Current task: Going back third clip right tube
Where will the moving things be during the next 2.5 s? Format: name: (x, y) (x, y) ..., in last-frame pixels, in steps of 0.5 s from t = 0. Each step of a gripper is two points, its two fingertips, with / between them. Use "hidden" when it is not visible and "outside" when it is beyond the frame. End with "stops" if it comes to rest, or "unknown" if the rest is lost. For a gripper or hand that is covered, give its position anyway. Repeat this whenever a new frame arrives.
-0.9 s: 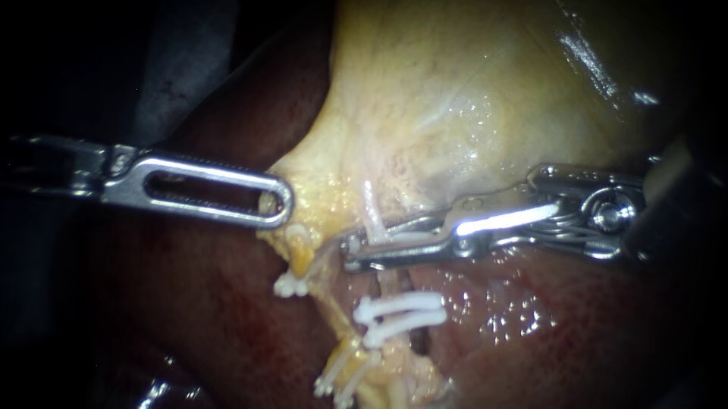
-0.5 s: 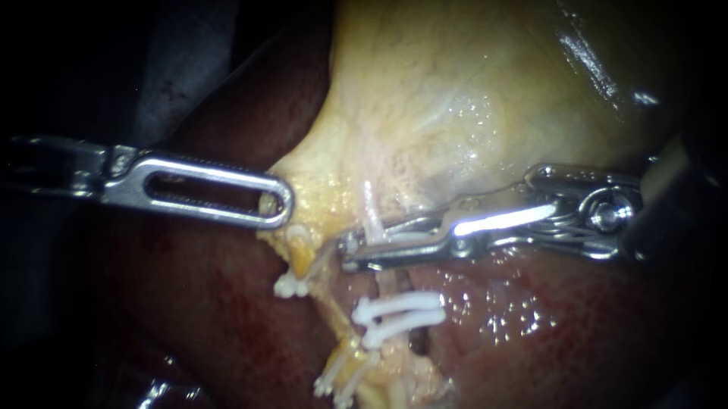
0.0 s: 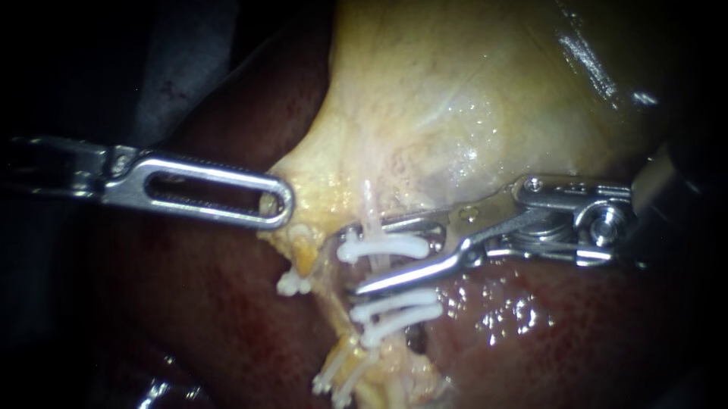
left gripper: (292, 204)/(286, 197) (293, 204)/(287, 197) (295, 204)/(288, 197) (292, 208)/(286, 200) (293, 208)/(287, 200) (305, 216)/(298, 208)
right gripper: (344, 232)/(349, 295) (344, 229)/(356, 298) (346, 228)/(357, 299) (409, 183)/(428, 259) (440, 187)/(456, 275) (457, 172)/(477, 263)

